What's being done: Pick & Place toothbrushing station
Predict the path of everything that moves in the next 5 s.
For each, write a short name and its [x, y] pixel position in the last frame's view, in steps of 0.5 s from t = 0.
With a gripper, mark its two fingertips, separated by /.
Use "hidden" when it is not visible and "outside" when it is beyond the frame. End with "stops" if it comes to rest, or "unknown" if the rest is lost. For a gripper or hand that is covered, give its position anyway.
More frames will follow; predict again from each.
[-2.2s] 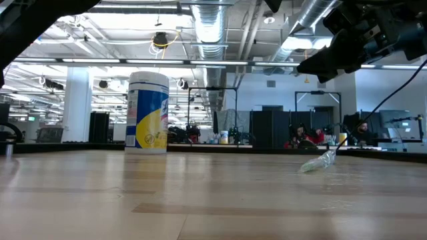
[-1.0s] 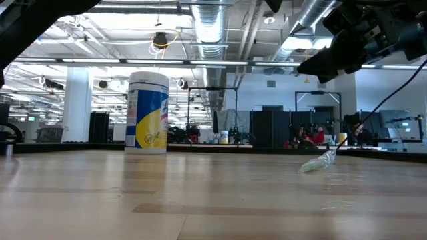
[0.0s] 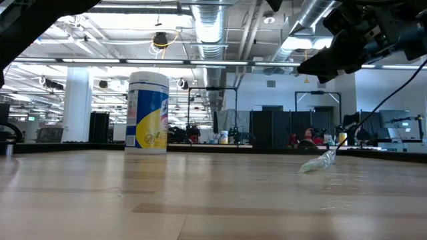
robot's left gripper: outside outside outside outside [312, 58]/[320, 49] [309, 83]/[317, 76] [311, 125]/[319, 119] [317, 144]/[327, 139] [317, 145]/[327, 140] [316, 162]/[326, 157] [322, 164]/[328, 162]
robot's right gripper: [300, 68]/[297, 70] [300, 69]/[298, 71] [301, 71]/[298, 73] [301, 71]/[298, 73] [301, 71]/[298, 74] [297, 79]/[295, 81] [298, 84]/[296, 86] stops

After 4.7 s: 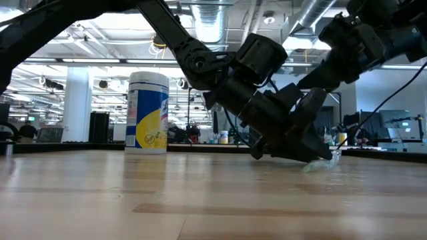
green and white toothbrush in clear wrapper: [324, 161] [323, 161] [328, 153] [327, 110] [317, 52] [298, 18] [263, 1] [247, 1] [253, 2] [258, 2] [260, 2]
robot's left gripper: [319, 164]/[329, 160] [327, 162]/[328, 162] [335, 150]/[335, 150] [342, 112]/[342, 112] [322, 32]/[322, 32] outside outside outside outside outside outside
robot's right gripper: [298, 85]/[297, 87] [299, 87]/[297, 89] [299, 88]/[298, 89] [297, 88]/[296, 89] [296, 86]/[295, 88] [295, 84]/[294, 86] [292, 49]/[289, 52] outside outside outside outside

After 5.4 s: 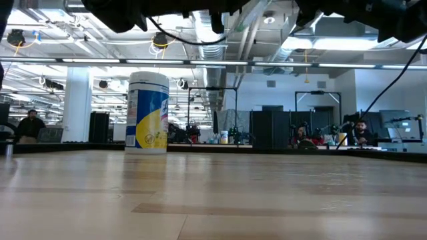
green and white toothbrush in clear wrapper: [263, 3] [268, 5] [270, 7] [318, 7] [366, 8] [402, 3] hidden hidden hidden hidden hidden

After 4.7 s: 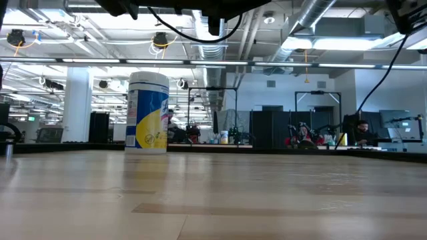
robot's left gripper: outside outside outside outside outside outside outside outside [256, 35]/[258, 31] [175, 42]/[174, 38] [142, 71]/[141, 67]
robot's right gripper: outside outside outside outside outside outside outside outside [358, 30]/[350, 37] [354, 38]/[347, 43] [343, 61]/[338, 65]

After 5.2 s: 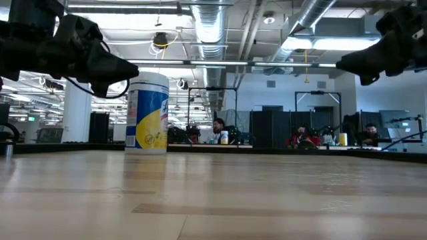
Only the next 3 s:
robot's left gripper: [139, 73]/[138, 70] [139, 73]/[138, 70] [139, 72]/[138, 69] [137, 53]/[135, 50] [118, 6]/[115, 1] outside outside
robot's right gripper: [340, 61]/[336, 66] [338, 71]/[335, 74] [337, 70]/[335, 76] [338, 68]/[336, 74] [335, 54]/[332, 61] stops

